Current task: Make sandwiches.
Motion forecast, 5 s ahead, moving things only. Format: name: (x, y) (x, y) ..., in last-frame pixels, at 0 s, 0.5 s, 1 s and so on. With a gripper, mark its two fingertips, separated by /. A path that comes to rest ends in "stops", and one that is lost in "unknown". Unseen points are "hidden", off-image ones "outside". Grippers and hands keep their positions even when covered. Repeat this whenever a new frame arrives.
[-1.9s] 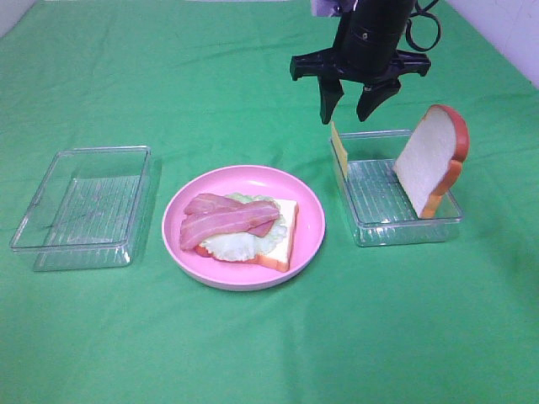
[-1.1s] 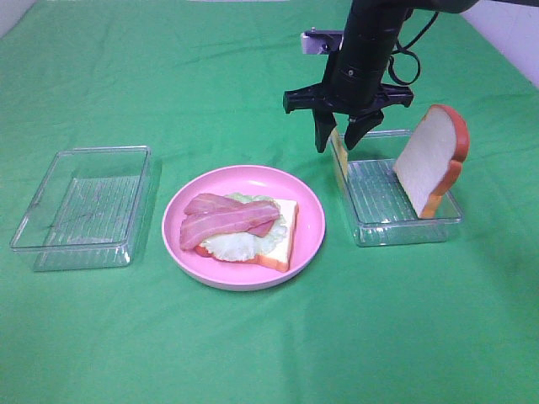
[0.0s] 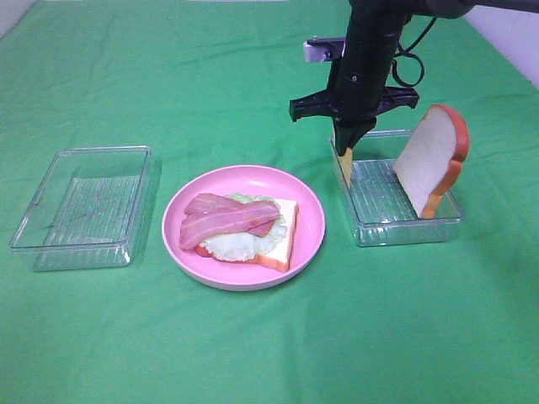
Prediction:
yellow cheese slice: (344, 156) (290, 142) (236, 129) (228, 192) (237, 201) (243, 212) stops
black robot gripper: (340, 155)/(346, 153) (289, 138)/(295, 138) (238, 120)/(244, 123) (229, 183)/(235, 186) (249, 191)/(258, 192) (249, 183)/(290, 179) (280, 133)/(333, 120) (341, 79)/(399, 60) (412, 68)/(475, 64) (423, 123)/(485, 124) (433, 136)/(468, 132)

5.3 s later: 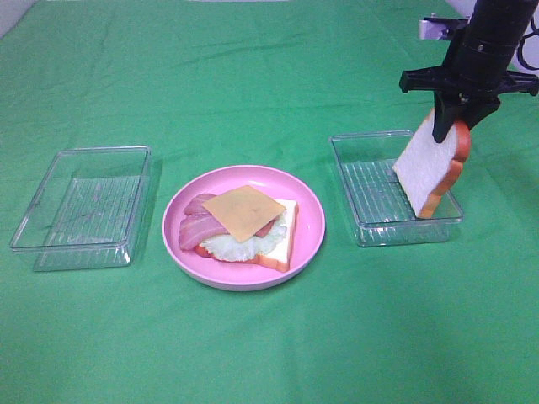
white bread slice: (432, 161) (410, 140) (331, 124) (240, 149) (221, 168) (220, 184) (230, 197) (233, 202) stops
black robot gripper: (439, 141)/(458, 136) (420, 120)/(440, 116) (347, 103)/(369, 103) (261, 127)/(282, 134) (242, 150)/(262, 159) (240, 166)/(260, 178) (236, 169)/(275, 197) (263, 196)/(308, 218) (321, 172)/(374, 176) (419, 184)/(428, 194) (526, 281)/(537, 308)

